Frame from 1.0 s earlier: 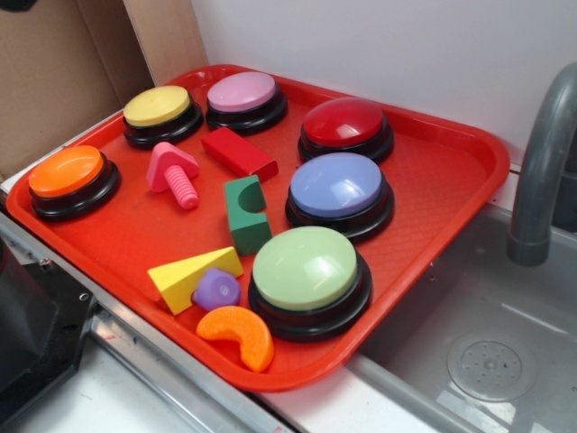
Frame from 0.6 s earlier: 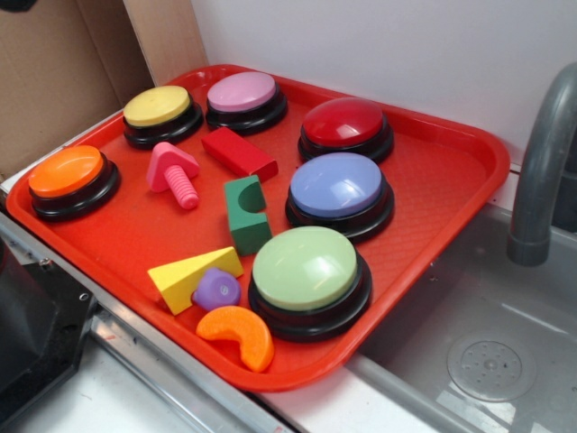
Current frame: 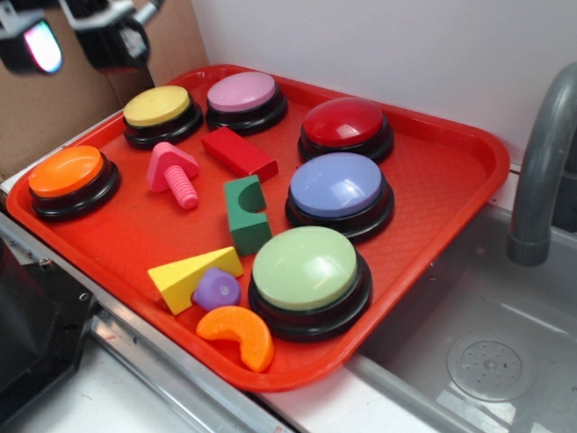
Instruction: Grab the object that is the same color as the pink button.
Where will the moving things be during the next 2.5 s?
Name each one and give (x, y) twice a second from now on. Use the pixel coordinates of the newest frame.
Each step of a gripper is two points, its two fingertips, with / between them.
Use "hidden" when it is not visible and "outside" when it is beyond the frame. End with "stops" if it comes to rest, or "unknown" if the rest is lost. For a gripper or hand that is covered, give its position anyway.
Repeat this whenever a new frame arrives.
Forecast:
pink toy bolt: (173, 173) (174, 173) (176, 173) (174, 173) (169, 171) (144, 100)
robot's right gripper: (58, 66)/(126, 60) (123, 147)/(195, 134) (152, 179)/(216, 158) (165, 194)/(212, 177) (167, 180)/(201, 174) (156, 117)/(190, 117)

